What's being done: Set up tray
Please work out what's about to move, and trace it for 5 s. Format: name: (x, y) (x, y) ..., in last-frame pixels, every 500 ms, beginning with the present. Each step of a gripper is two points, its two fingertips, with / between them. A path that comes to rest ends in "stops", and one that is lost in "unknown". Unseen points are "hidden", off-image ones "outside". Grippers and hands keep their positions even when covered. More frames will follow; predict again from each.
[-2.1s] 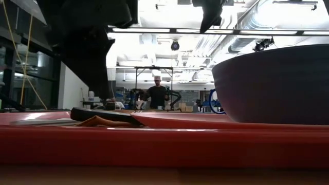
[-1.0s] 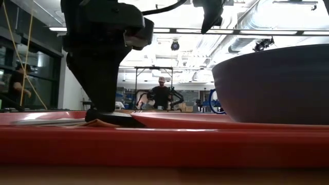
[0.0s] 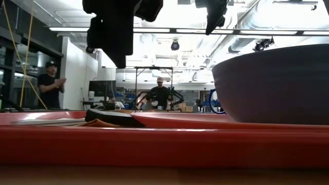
pink plate: (234, 123) (234, 123) (234, 123) (238, 124) (244, 124) (245, 121) (243, 122) stops
gray bowl: (279, 85) (279, 85) (279, 85) (282, 85) (288, 86) (289, 85) (287, 85) stops
robot's left gripper: (122, 69)/(128, 54) (102, 90)/(112, 79) (108, 102)/(122, 93) (99, 120)/(112, 116) (96, 120)/(101, 119) (97, 119)/(98, 119) (91, 112)/(91, 112) (95, 89)/(95, 89) (99, 56)/(99, 56) (84, 53)/(84, 53) (76, 54)/(76, 54)
robot's right gripper: (207, 34)/(207, 34) (207, 34)/(207, 34) (208, 34)/(208, 34) (207, 34)/(207, 34) (207, 34)/(207, 34) (207, 34)/(207, 34) (207, 34)/(207, 34) (206, 34)/(206, 34) (207, 36)/(207, 36) (209, 39)/(209, 39) (211, 74)/(211, 74)

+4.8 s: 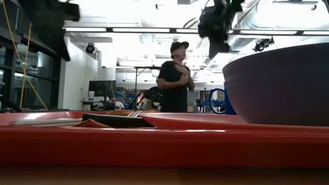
pink plate: (242, 123) (242, 123) (242, 123) (242, 123) (240, 123) (233, 120) stops
gray bowl: (286, 85) (286, 85) (286, 85) (286, 85) (285, 84) (281, 78) (282, 81) stops
blue mug: (235, 100) (235, 100) (235, 100) (235, 100) (234, 99) (228, 98) (223, 96) stops
robot's left gripper: (73, 60)/(73, 60) (74, 49)/(74, 49) (71, 49)/(71, 49) (71, 51)/(70, 49) (68, 53)/(67, 52) stops
robot's right gripper: (209, 58)/(209, 58) (221, 96)/(221, 96) (223, 102)/(223, 102) (218, 100)/(215, 101) (234, 117)/(227, 117) (226, 120)/(220, 119) (221, 119)/(216, 118) (216, 103)/(211, 104) (238, 96)/(232, 99) (246, 104)/(240, 107) (247, 115)/(244, 118)

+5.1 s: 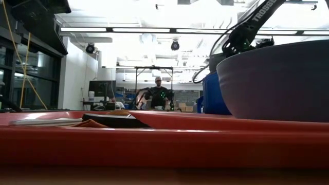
robot's left gripper: (68, 54)/(66, 53) (68, 54)/(66, 53) (68, 54)/(66, 53) (68, 54)/(66, 53) (68, 54)/(66, 53) (66, 55)/(64, 54) (66, 55)/(64, 54) (66, 55)/(64, 54) (67, 55)/(65, 54) (70, 53)/(68, 52) (104, 43)/(103, 42)
robot's right gripper: (246, 116)/(243, 119) (243, 116)/(241, 119) (242, 117)/(240, 120) (246, 122)/(245, 125) (245, 122)/(246, 125) (246, 121)/(247, 124) (247, 122)/(248, 124) (251, 124)/(251, 124) (242, 112)/(242, 112) (229, 84)/(229, 84) (240, 71)/(240, 71)

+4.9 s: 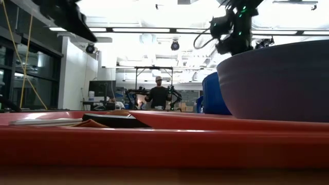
robot's left gripper: (98, 41)/(96, 40) (137, 55)/(136, 53) (166, 71)/(163, 71) (189, 80)/(186, 81) (201, 76)/(198, 82) (203, 91)/(200, 95) (206, 96)/(205, 100) (204, 100)/(209, 98) (202, 103)/(206, 102) (196, 79)/(198, 73) (165, 80)/(162, 72)
robot's right gripper: (241, 78)/(241, 78) (244, 39)/(244, 39) (256, 31)/(256, 31) (272, 23)/(272, 23) (273, 21)/(273, 21) (273, 21)/(273, 21) (273, 19)/(273, 19) (270, 16)/(270, 16) (270, 15)/(270, 15) (240, 42)/(240, 42) (227, 81)/(227, 81)

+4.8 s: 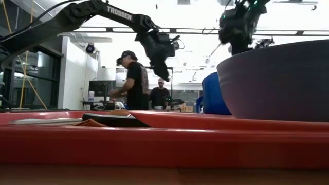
robot's left gripper: (169, 81)/(169, 76) (165, 74)/(160, 65) (162, 51)/(156, 41) (150, 15)/(142, 4) outside outside outside stops
robot's right gripper: (232, 65)/(232, 65) (221, 99)/(221, 99) (211, 103)/(213, 104) (216, 113)/(217, 112) (219, 113)/(221, 113) (223, 121)/(225, 121) (222, 122)/(225, 121) (219, 122)/(221, 121) (221, 124)/(223, 123) (220, 124)/(221, 124) (220, 124)/(220, 124)

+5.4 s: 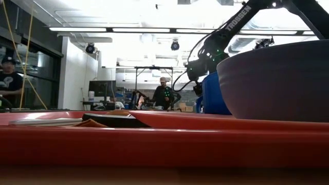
metal spoon: hidden hidden (192, 32) (190, 27) (195, 24) (193, 18) (188, 13) (182, 8) (178, 8) (174, 9) (172, 9)
robot's left gripper: outside outside outside outside (167, 5)/outside outside outside outside outside outside outside
robot's right gripper: (222, 120)/(222, 120) (217, 90)/(217, 90) (195, 37)/(195, 37) (194, 30)/(194, 30) (196, 31)/(196, 31) (204, 21)/(204, 21) (204, 21)/(204, 21) (183, 6)/(183, 6) (175, 5)/(175, 5) (172, 10)/(172, 10) (169, 9)/(169, 9)

